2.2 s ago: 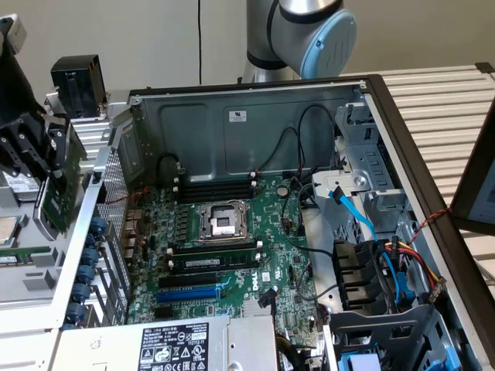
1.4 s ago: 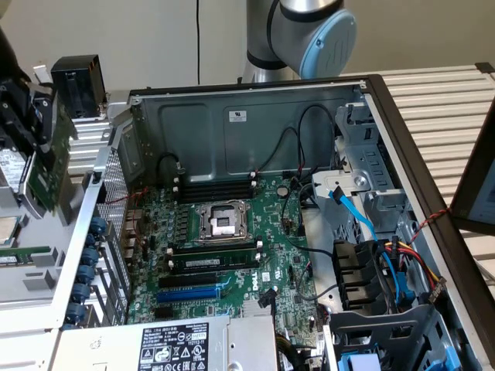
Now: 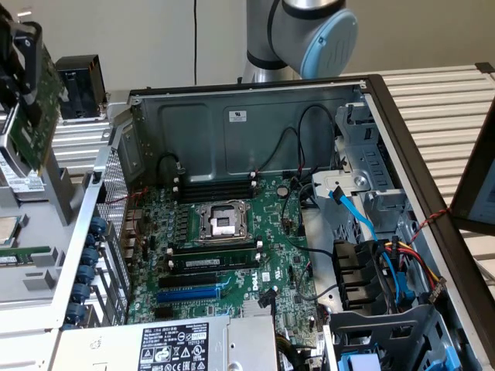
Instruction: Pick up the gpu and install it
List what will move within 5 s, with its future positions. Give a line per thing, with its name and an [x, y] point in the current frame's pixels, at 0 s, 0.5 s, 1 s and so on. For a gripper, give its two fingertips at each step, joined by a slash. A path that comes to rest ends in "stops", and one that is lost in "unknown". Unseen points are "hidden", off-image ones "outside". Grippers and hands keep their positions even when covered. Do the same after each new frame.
green graphics card with black fan: [34, 112] [31, 102] [29, 92] [26, 81] [27, 77] [32, 77] [36, 76] [40, 76] [53, 76] [65, 77] [78, 77]
black two-finger gripper: [25, 124]/[36, 121] [22, 112]/[33, 109] [19, 100]/[31, 97] [17, 88]/[28, 85] [18, 83]/[30, 80] [22, 82]/[34, 79] [27, 82]/[38, 79] [31, 81]/[43, 78] [43, 82]/[56, 79] [56, 82]/[69, 80] [68, 83]/[82, 80]

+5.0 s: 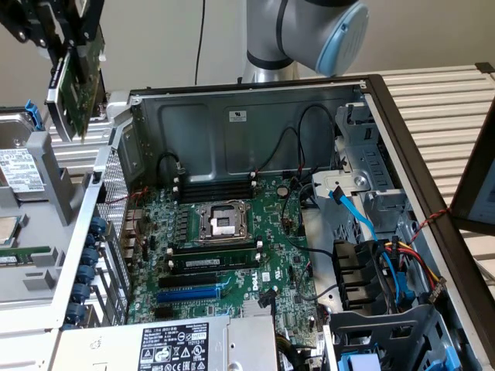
green graphics card with black fan: [78, 77] [90, 80] [100, 81] [106, 83] [120, 87] [134, 90] [147, 92] [161, 95] [169, 96] [180, 97] [197, 97]
black two-finger gripper: [68, 83]/[82, 80] [81, 85]/[95, 83] [90, 86]/[104, 84] [96, 88]/[111, 87] [111, 91]/[127, 90] [126, 95]/[142, 93] [140, 97]/[157, 96] [153, 99]/[171, 99] [162, 100]/[180, 100] [172, 101]/[191, 100] [189, 101]/[208, 101]

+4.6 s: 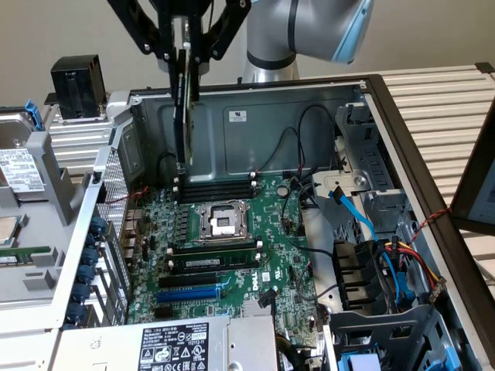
green graphics card with black fan: [184, 97] [201, 97] [213, 99] [223, 102] [229, 104] [236, 104] [242, 104] stops
black two-finger gripper: [176, 100]/[195, 100] [192, 101]/[211, 101] [204, 103]/[223, 103] [213, 107]/[232, 107] [219, 109]/[238, 109] [226, 110]/[244, 109] [232, 111]/[250, 110] stops

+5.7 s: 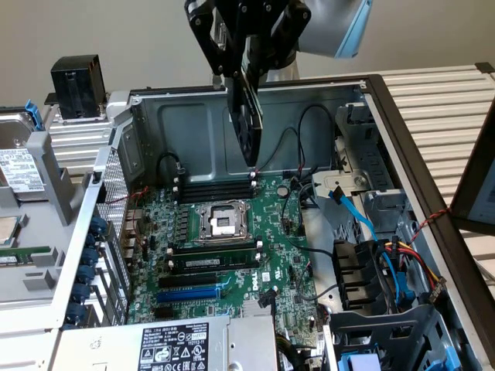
green graphics card with black fan: [239, 104] [237, 105] [234, 105] [232, 106] [230, 106] stops
black two-finger gripper: [234, 113]/[251, 109] [233, 115]/[249, 110] [231, 116]/[247, 111] [230, 118]/[245, 113] [230, 120]/[243, 114] [229, 121]/[242, 115] [229, 123]/[241, 116] [229, 124]/[240, 117] [230, 125]/[240, 118] [233, 126]/[242, 118] [236, 125]/[244, 118]

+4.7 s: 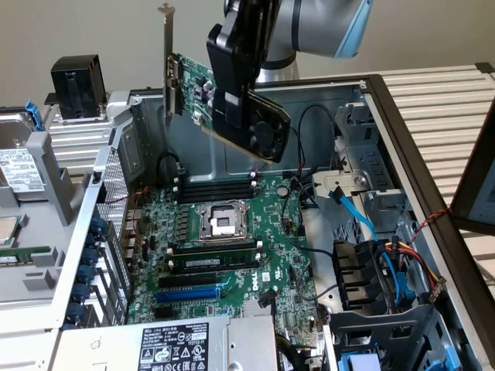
green graphics card with black fan: [225, 107] [228, 107] [230, 107] [232, 108] [235, 109] [242, 111] [244, 111] [243, 112] [239, 113] [231, 115] [220, 120]
black two-finger gripper: [234, 126]/[242, 118] [238, 125]/[246, 117] [241, 125]/[247, 117] [244, 125]/[249, 117] [249, 126]/[252, 117] [257, 126]/[259, 117] [259, 126]/[260, 117] [260, 125]/[260, 116] [256, 126]/[256, 117] [249, 128]/[249, 118] [238, 132]/[238, 123]

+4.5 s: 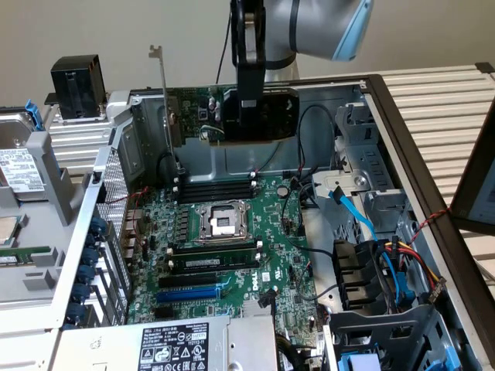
green graphics card with black fan: [231, 115] [220, 120] [209, 125] [205, 132] [202, 139] [199, 147] [198, 155] [196, 164] [195, 172] [194, 181] [192, 192]
black two-finger gripper: [249, 128]/[249, 118] [238, 132]/[238, 123] [227, 137]/[227, 127] [222, 144]/[222, 134] [218, 151]/[218, 142] [215, 159]/[215, 149] [213, 167]/[213, 158] [210, 176]/[210, 167] [208, 185]/[208, 176] [206, 194]/[206, 185] [204, 204]/[204, 195]

